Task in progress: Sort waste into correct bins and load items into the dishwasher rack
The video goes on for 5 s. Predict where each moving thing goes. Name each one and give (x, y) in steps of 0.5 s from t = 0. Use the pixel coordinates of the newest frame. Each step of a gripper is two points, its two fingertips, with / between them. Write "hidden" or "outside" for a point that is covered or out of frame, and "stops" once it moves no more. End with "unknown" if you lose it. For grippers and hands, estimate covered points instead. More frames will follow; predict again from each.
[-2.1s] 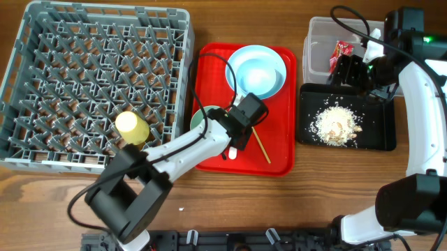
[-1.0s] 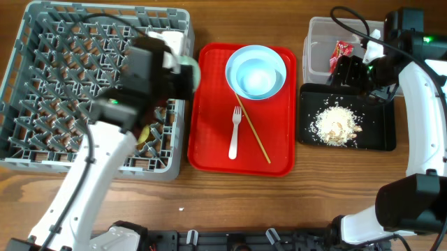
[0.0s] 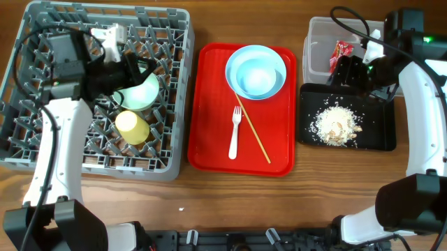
pale green bowl: (136, 90) (136, 90) (135, 90) (134, 90) (133, 90) hidden hidden (133, 90) (133, 90) (133, 87) (132, 69)
robot's left gripper: (155, 64)/(155, 64) (145, 65)/(145, 65) (144, 69)/(144, 69) (138, 67)/(139, 66) (142, 62)/(151, 58) (147, 79)/(160, 81) (146, 84)/(160, 86) (149, 90)/(163, 92) (155, 96)/(155, 96) (160, 88)/(160, 88) (162, 60)/(162, 60)

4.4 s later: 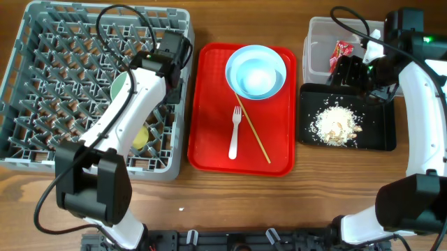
pale green bowl: (133, 90) (132, 73) (131, 56) (130, 61) (124, 63) (127, 62) (128, 64) (122, 72) (116, 79) stops
robot's left gripper: (157, 93)/(157, 93) (162, 64)/(162, 64) (138, 46)/(138, 46) (134, 51)/(134, 51) (121, 54)/(121, 54) (123, 52)/(123, 52) (125, 54)/(125, 54) (114, 70)/(115, 64) (93, 83)/(102, 63) (147, 45)/(177, 46) (233, 37)/(266, 50)
robot's right gripper: (328, 83)/(357, 94) (328, 83)/(357, 94) (328, 83)/(357, 94) (328, 83)/(357, 94) (328, 83)/(357, 94) (328, 83)/(357, 94) (328, 83)/(357, 94) (328, 83)/(357, 94) (327, 83)/(359, 95) (340, 83)/(375, 98) (353, 82)/(386, 101)

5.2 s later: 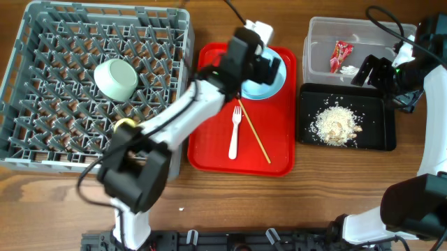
light blue bowl: (256, 75) (256, 75) (241, 76) (237, 76) (220, 49) (189, 39) (160, 42) (153, 50) (144, 55) (142, 62) (137, 63)
light blue plate: (256, 72) (256, 72) (243, 76) stops
robot's left gripper: (250, 50)/(279, 64) (249, 78)/(271, 89) (252, 90)/(254, 91) (252, 89)/(252, 89) (243, 58)/(243, 58) (175, 24)/(175, 24) (162, 33)/(162, 33) (155, 39)/(155, 39) (138, 51)/(138, 41) (126, 49)/(129, 31) (127, 43)/(140, 26)

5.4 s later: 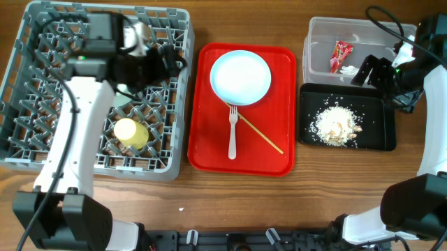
white plastic fork: (233, 132) (233, 132) (233, 132) (233, 132) (233, 132) (233, 132) (233, 132) (230, 130) (206, 109) (171, 90) (168, 85)
robot's left gripper: (156, 78)/(186, 66) (191, 93)/(226, 89) (215, 112)/(247, 113) (217, 123)/(244, 124) (225, 126)/(241, 128) (233, 129)/(239, 129) (235, 129)/(236, 129) (235, 129)/(235, 129) (201, 97)/(202, 97) (170, 83)/(171, 83) (162, 82)/(172, 83)

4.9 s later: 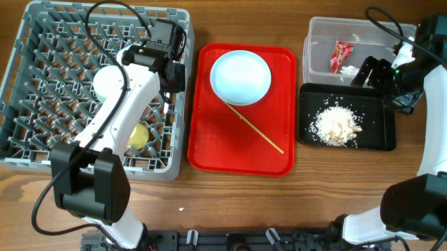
wooden chopstick: (253, 127) (253, 127) (253, 127) (252, 127) (247, 132) (242, 137) (238, 140) (228, 129) (198, 105) (164, 90) (168, 89)
robot's left gripper: (162, 82)/(172, 83) (180, 88)/(200, 87) (231, 107)/(259, 102) (238, 129)/(261, 121) (231, 137)/(251, 130) (236, 137)/(241, 135) (237, 137)/(238, 137) (228, 127)/(228, 127) (188, 91)/(188, 90) (162, 77)/(162, 77) (165, 81)/(171, 81)

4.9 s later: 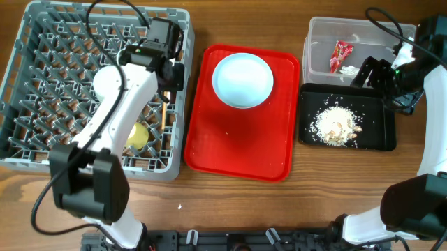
wooden chopstick: (167, 90) (172, 86) stops
robot's left gripper: (167, 80)/(168, 81) (161, 83)/(174, 85) (177, 92)/(181, 92) (179, 88)/(179, 88) stops
robot's right gripper: (352, 84)/(385, 103) (344, 89)/(358, 95) (290, 114)/(290, 114) (273, 146)/(273, 146) (281, 158)/(281, 158) (288, 158)/(288, 159) (289, 159)/(289, 159) (292, 154)/(293, 154) (291, 151)/(294, 151) (294, 149)/(297, 149) (286, 120)/(286, 120)

